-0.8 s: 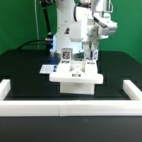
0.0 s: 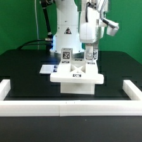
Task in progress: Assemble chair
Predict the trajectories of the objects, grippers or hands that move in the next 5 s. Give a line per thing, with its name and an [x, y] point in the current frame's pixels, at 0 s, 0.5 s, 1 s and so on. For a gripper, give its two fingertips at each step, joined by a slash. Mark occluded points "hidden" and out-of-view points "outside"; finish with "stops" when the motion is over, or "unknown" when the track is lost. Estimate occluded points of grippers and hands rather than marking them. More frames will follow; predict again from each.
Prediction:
white chair assembly: [77, 75] [77, 75] [77, 75] [77, 75] [77, 75] [77, 74] [77, 74] [76, 74] [74, 73] [74, 72] [75, 72]
gripper: [93, 55]/[91, 58] [87, 55]/[96, 58] [84, 55]/[99, 58] [81, 55]/[101, 58] [86, 56]/[94, 57] [86, 56]/[94, 57] [87, 56]/[93, 57] [89, 56]/[92, 57] [90, 56]/[90, 57] [91, 56]/[90, 57] [93, 56]/[91, 57]

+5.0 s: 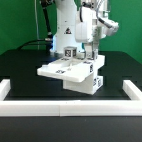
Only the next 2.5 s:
gripper: [93, 56]/[91, 57] [91, 55]/[97, 58] [87, 55]/[101, 57] [83, 55]/[102, 57] [84, 55]/[99, 57] [87, 56]/[96, 56]

